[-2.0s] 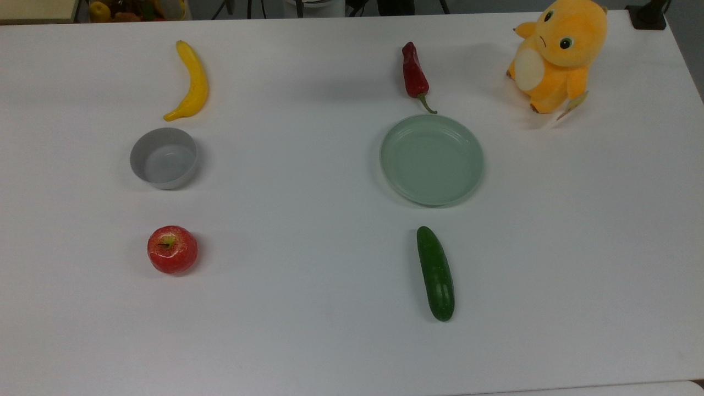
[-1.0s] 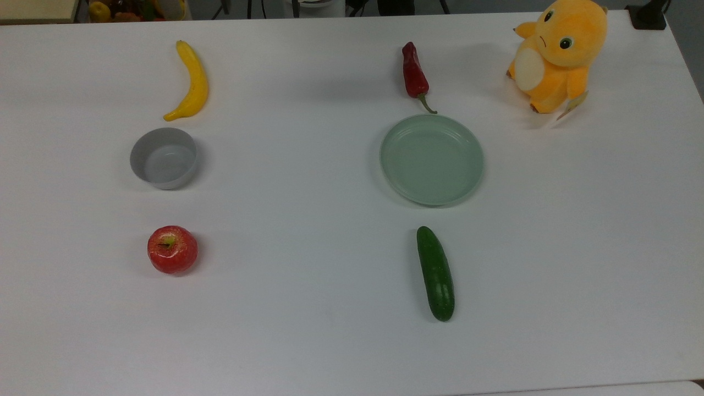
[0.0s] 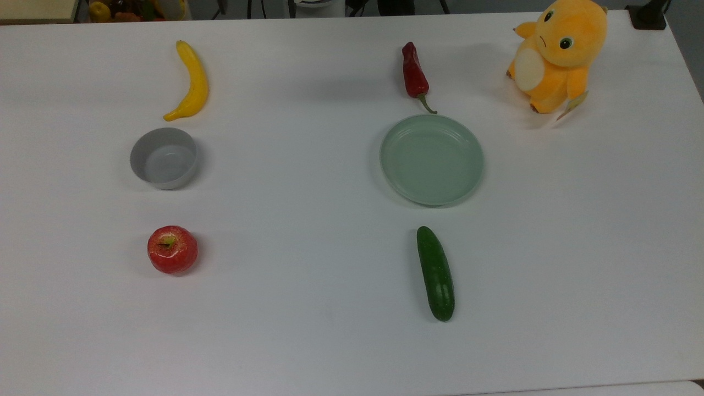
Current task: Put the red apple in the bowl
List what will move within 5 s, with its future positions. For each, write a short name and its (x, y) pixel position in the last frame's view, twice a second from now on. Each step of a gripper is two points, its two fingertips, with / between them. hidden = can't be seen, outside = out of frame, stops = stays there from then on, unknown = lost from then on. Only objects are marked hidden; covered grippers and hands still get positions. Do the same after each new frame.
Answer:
gripper: (227, 11)/(290, 14) (223, 11)/(285, 14) (221, 11)/(283, 14) (221, 11)/(284, 14) (224, 15)/(285, 18) (208, 41)/(270, 43) (189, 127)/(252, 129) (162, 195)/(223, 200) (154, 231)/(212, 237) (140, 243)/(196, 250) (134, 247)/(189, 254)

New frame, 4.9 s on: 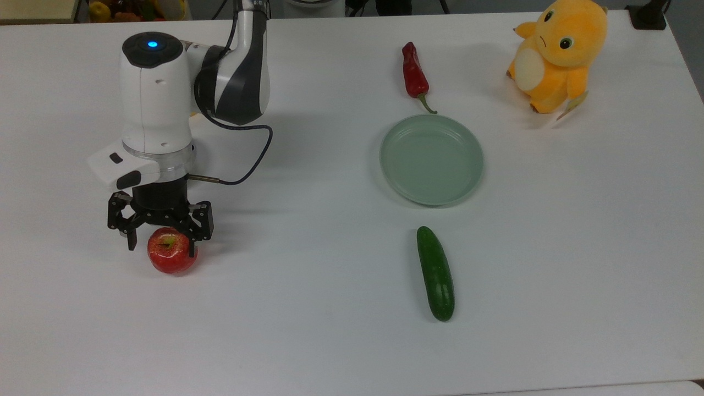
red apple: (173, 250) (167, 250) (163, 248) (150, 219) (157, 166) (158, 125) (146, 121) (150, 147) (155, 155) stops
gripper: (135, 247)/(189, 254) (138, 248)/(191, 254) (144, 250)/(189, 254) (124, 226)/(172, 233) (133, 162)/(182, 170) (139, 120)/(185, 128) (123, 117)/(167, 121) (127, 149)/(170, 151) (135, 157)/(177, 159) (135, 157)/(185, 159) (118, 138)/(174, 143)

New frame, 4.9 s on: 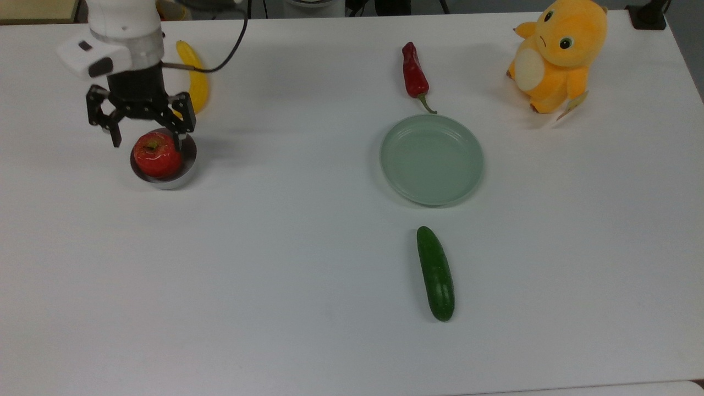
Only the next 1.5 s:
gripper: (120, 143)/(175, 148) (134, 73)/(195, 78) outside outside

